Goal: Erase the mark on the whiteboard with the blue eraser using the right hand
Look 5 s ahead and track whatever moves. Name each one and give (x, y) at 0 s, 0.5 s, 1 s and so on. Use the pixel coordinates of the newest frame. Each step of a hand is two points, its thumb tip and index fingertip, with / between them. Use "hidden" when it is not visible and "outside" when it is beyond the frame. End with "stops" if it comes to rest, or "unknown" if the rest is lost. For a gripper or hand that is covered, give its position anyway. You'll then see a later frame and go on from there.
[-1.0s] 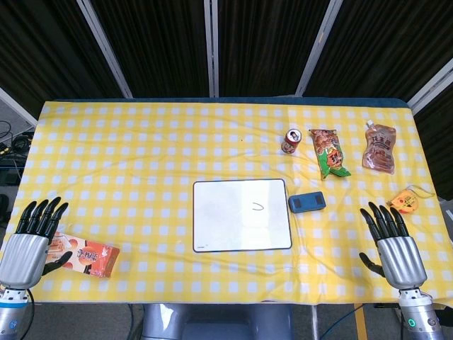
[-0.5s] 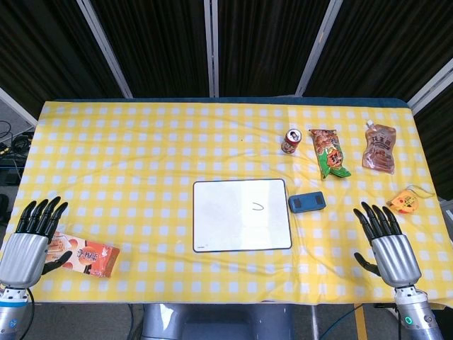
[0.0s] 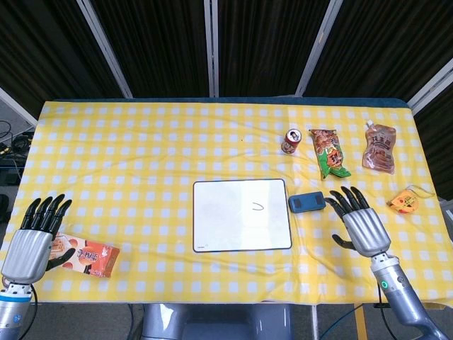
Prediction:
blue eraser: (307, 202) (307, 202) (307, 202) (307, 202) (307, 202) (302, 200) (272, 208) (239, 218) (244, 212) (272, 202) (257, 213)
right robot hand: (333, 235)/(324, 198) (316, 222)/(307, 191) (311, 216)/(303, 189) (306, 214)/(300, 189) (306, 213)/(301, 191) (300, 211)/(296, 190) (271, 218)/(267, 198) (238, 228)/(233, 208) (242, 222)/(238, 202) (269, 212)/(267, 191) (254, 223)/(251, 203)

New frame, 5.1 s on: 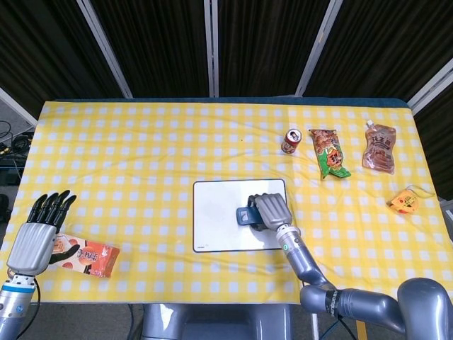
blue eraser: (254, 215) (241, 220) (264, 208) (276, 206) (254, 217) (254, 210) (274, 196) (286, 197) (301, 201) (315, 208) (311, 207)
right robot hand: (252, 225)/(248, 205) (239, 231)/(235, 210) (261, 218)/(259, 198) (273, 216)/(271, 195) (251, 227)/(248, 208) (252, 220)/(248, 201) (270, 206)/(269, 186) (282, 207)/(281, 187) (298, 211)/(297, 191) (318, 222)/(317, 196) (331, 235)/(330, 193)

